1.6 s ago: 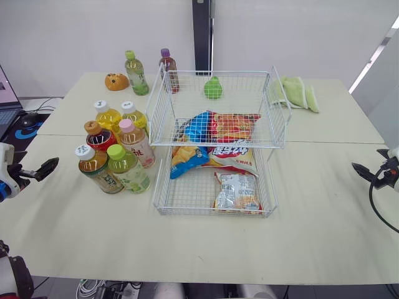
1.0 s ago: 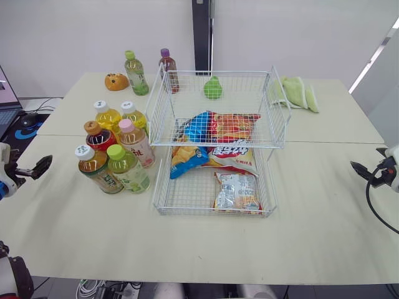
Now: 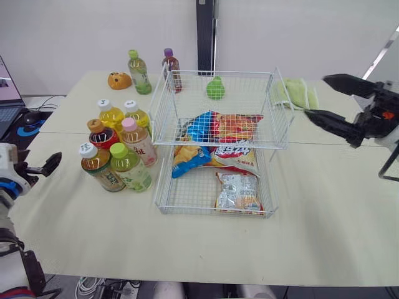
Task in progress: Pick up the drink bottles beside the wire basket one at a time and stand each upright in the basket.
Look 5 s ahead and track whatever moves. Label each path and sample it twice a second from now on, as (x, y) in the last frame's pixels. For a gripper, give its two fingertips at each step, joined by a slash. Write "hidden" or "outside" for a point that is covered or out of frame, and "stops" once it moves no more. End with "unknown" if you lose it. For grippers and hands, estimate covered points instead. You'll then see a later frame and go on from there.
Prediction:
white-capped tea bottle with green label: (103, 168) (108, 165) (113, 163) (111, 164) (110, 165) (117, 142) (130, 103) (142, 64) (226, 39) (257, 62) (272, 75)
red tea bottle with orange cap: (107, 144) (112, 141) (117, 139) (115, 139) (113, 140) (116, 138) (119, 136) (123, 134) (118, 135) (115, 136) (112, 136)
yellow drink bottle with white cap: (115, 122) (120, 120) (125, 119) (123, 119) (122, 119) (124, 117) (128, 115) (132, 112) (126, 113) (123, 114) (121, 115)
pale green bottle with green cap: (132, 168) (136, 166) (140, 164) (138, 165) (137, 166) (139, 165) (142, 163) (145, 161) (141, 162) hidden hidden
peach drink bottle with pink cap: (140, 143) (144, 141) (149, 139) (147, 140) (145, 141) (147, 140) (151, 138) (154, 136) (150, 136) hidden hidden
yellow bottle with green-striped label: (138, 123) (144, 122) (149, 121) (147, 121) (145, 121) (148, 120) (152, 118) (156, 116) (151, 116) (148, 117) (145, 118)
left gripper: (30, 149)/(62, 152) (16, 169)/(46, 173) (3, 188)/(31, 194) (43, 155)/(77, 162) (86, 136)/(108, 143) (102, 109)/(119, 114) (115, 64)/(129, 67) (127, 18)/(140, 19) (229, 0)/(240, 0) (269, 17)/(281, 27) (272, 16)/(287, 26)
right gripper: (304, 111)/(322, 78) (268, 129)/(278, 92) (232, 147)/(234, 105) (222, 152)/(224, 110) (224, 150)/(228, 109) (229, 150)/(236, 108) (236, 150)/(247, 109) (243, 150)/(258, 110) (264, 146)/(290, 109) (269, 134)/(299, 103) (266, 127)/(297, 98)

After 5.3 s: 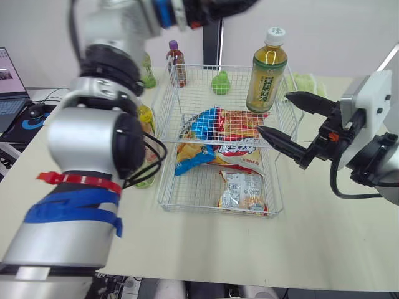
white-capped tea bottle with green label: (267, 73) (266, 74) (273, 80) (270, 79) (269, 78) (270, 78) (275, 77) (277, 76) (272, 73) (267, 74) (254, 73)
red tea bottle with orange cap: hidden (109, 140) (121, 136) (118, 138) (116, 138) (115, 138) (92, 73) (151, 38) (229, 69) (234, 76) (222, 75)
yellow drink bottle with white cap: hidden (116, 116) (128, 115) (125, 117) (123, 118) (122, 117) (124, 115) (125, 113) (121, 116) hidden (111, 117)
pale green bottle with green cap: (135, 164) (133, 164) (143, 160) (140, 162) (138, 163) (137, 164) (139, 163) (140, 162) (138, 163) (137, 163) (130, 165)
yellow bottle with green-striped label: (143, 118) (141, 118) (152, 117) (149, 119) (147, 120) (146, 119) (148, 117) (150, 116) (146, 117) (145, 117) (137, 118)
left gripper: (240, 0)/(259, 0) (39, 46)/(74, 64) (0, 190)/(37, 193) (57, 137)/(89, 141) (89, 115)/(112, 118) (99, 114)/(115, 117) outside (198, 0)/(209, 0) (235, 19)/(244, 32) (252, 2)/(266, 24) (120, 14)/(143, 34)
right gripper: (256, 127)/(284, 95) (215, 128)/(228, 90) (204, 135)/(208, 97) (215, 135)/(224, 96) (220, 135)/(232, 96) (221, 133)/(234, 94) (219, 124)/(234, 86) (230, 118)/(250, 83) (247, 120)/(274, 86) (251, 122)/(281, 89) (229, 131)/(246, 94)

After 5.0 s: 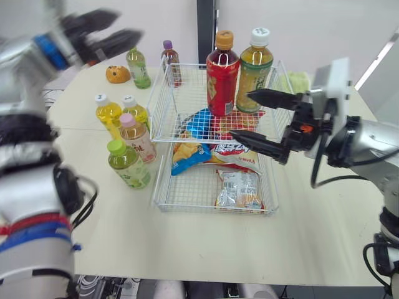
white-capped tea bottle with green label: (254, 73) (260, 78) (264, 82) (263, 79) (264, 78) (267, 75) (267, 74) (266, 73) (265, 73) (262, 73) (257, 74)
red tea bottle with orange cap: (222, 75) (229, 79) (234, 82) (232, 80) (233, 79) (235, 77) (234, 76) (233, 75) (232, 74) (229, 75) (225, 77)
yellow drink bottle with white cap: (111, 117) (120, 117) (127, 116) (122, 116) (122, 116) (108, 92) (144, 46) (183, 47) (197, 66) (196, 70) (193, 72)
pale green bottle with green cap: (130, 165) (137, 163) (141, 162) (138, 163) (137, 163) (137, 162) (136, 162) (136, 162) (136, 162) (135, 162) (133, 164)
peach drink bottle with pink cap: (138, 139) (145, 138) (150, 138) (146, 138) (146, 138) (145, 136) (145, 136) (144, 136) (144, 136) (143, 136) (141, 137)
yellow bottle with green-striped label: (137, 118) (145, 119) (151, 119) (147, 118) (146, 118) (146, 115) (145, 115) (144, 115) (144, 115) (143, 116) (141, 117)
left gripper: (120, 14)/(143, 34) (58, 91)/(93, 99) (23, 144)/(64, 145) (92, 102)/(121, 108) (111, 93)/(128, 95) (98, 58)/(113, 64) (135, 17)/(150, 19) (183, 5)/(197, 13) (203, 17)/(217, 30) (183, 22)/(199, 39) (76, 55)/(101, 68)
right gripper: (229, 131)/(246, 94) (213, 134)/(223, 95) (203, 135)/(209, 94) (215, 128)/(231, 90) (220, 128)/(238, 91) (224, 126)/(241, 89) (223, 116)/(242, 81) (223, 111)/(244, 77) (226, 110)/(248, 76) (224, 113)/(245, 80) (207, 130)/(220, 93)

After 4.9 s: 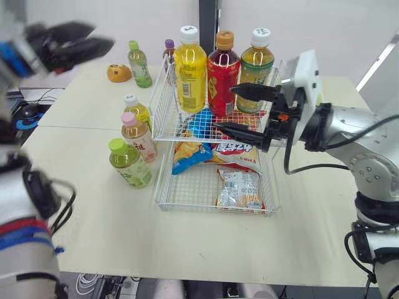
white-capped tea bottle with green label: (255, 73) (264, 78) (262, 79) (261, 80) (260, 80) (264, 78) (268, 76) (266, 75) (273, 76) hidden (276, 76)
red tea bottle with orange cap: (223, 76) (233, 80) (232, 80) (231, 81) (231, 81) (234, 79) (236, 78) (234, 77) (237, 78) stops
yellow drink bottle with white cap: (191, 72) (203, 75) (202, 75) (201, 76) (200, 77) (203, 75) (204, 73) (200, 72) (206, 72) (207, 73) (209, 73)
pale green bottle with green cap: (131, 164) (140, 161) (140, 161) (139, 162) (139, 162) (112, 118) (111, 81) (211, 69) (241, 79) (270, 91) (273, 97)
peach drink bottle with pink cap: (139, 138) (150, 136) (149, 136) (148, 137) (148, 138) (148, 137) (148, 136) (146, 136) (151, 136) (152, 135) (154, 135)
yellow bottle with green-striped label: (138, 118) (150, 116) (149, 117) (148, 118) (148, 118) (148, 117) (148, 115) (146, 116) (152, 115) (153, 115) hidden
left gripper: (95, 27)/(115, 42) (3, 167)/(49, 170) (46, 155)/(82, 161) (89, 143)/(116, 152) (128, 133)/(143, 142) (96, 71)/(110, 83) (94, 18)/(107, 32) (213, 2)/(226, 17) (256, 22)/(261, 38) (297, 41)/(295, 57) (305, 48)/(304, 67)
right gripper: (213, 125)/(229, 89) (182, 150)/(183, 111) (187, 145)/(191, 106) (192, 139)/(199, 101) (196, 135)/(205, 97) (201, 128)/(211, 93) (208, 124)/(221, 91) (228, 128)/(245, 97) (280, 135)/(309, 99) (305, 156)/(337, 118) (302, 154)/(335, 118)

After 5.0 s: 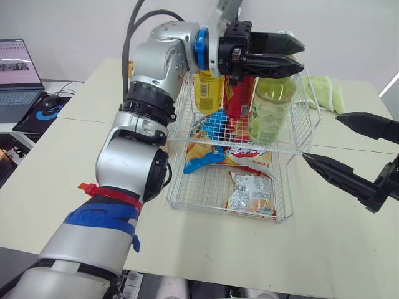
white-capped tea bottle with green label: (276, 76) (272, 76) (268, 76) (264, 76) (271, 79) (270, 79) (271, 78) (273, 77) (271, 77) (269, 77) (267, 77)
pale green bottle with green cap: (273, 97) (266, 98) (259, 98) (256, 98) (261, 99) (260, 99) (261, 99) (263, 99) (262, 98) stops
peach drink bottle with pink cap: (154, 135) (152, 136) (150, 136) (149, 136) (155, 135) (154, 135) (154, 135) (129, 103) (154, 93) (194, 92) (225, 90)
left gripper: (305, 48)/(304, 67) (249, 22)/(254, 44) (185, 17)/(197, 39) (104, 86)/(128, 101) (96, 132)/(123, 141) (130, 119)/(156, 128) (140, 112)/(158, 117) (109, 67)/(130, 76) (140, 54)/(159, 66) (188, 50)/(204, 66) (225, 42)/(239, 62)
right gripper: (302, 154)/(335, 118) (293, 144)/(322, 106) (280, 138)/(302, 97) (254, 147)/(264, 104) (256, 157)/(261, 111) (261, 164)/(269, 115) (258, 161)/(269, 113) (259, 147)/(271, 103) (263, 140)/(278, 98) (268, 135)/(288, 95) (272, 132)/(295, 93)

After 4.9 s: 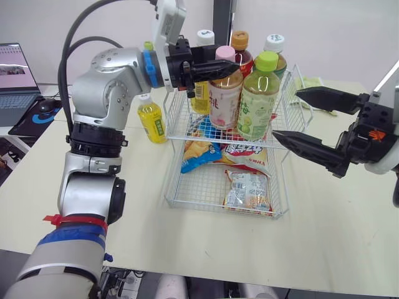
peach drink bottle with pink cap: (225, 90) (226, 91) (227, 91) (230, 91) (234, 92) (231, 92) (232, 92) (231, 91) (229, 91) stops
yellow bottle with green-striped label: (152, 119) (150, 119) (151, 119) (154, 118) (157, 118) (154, 118) (155, 118) (145, 111) (122, 76) (123, 26) (156, 24)
left gripper: (226, 48)/(240, 65) (220, 20)/(234, 46) (128, 76)/(153, 91) (62, 128)/(95, 132) (80, 130)/(111, 135) (136, 100)/(161, 108) (143, 95)/(164, 101) (133, 84)/(150, 88) (107, 42)/(124, 45) (97, 0)/(113, 0) outside
right gripper: (272, 131)/(295, 93) (272, 135)/(294, 94) (260, 134)/(273, 91) (250, 134)/(253, 89) (247, 135)/(251, 92) (255, 135)/(265, 90) (259, 135)/(270, 89) (259, 133)/(272, 87) (260, 129)/(273, 84) (259, 123)/(273, 81) (263, 117)/(279, 75)

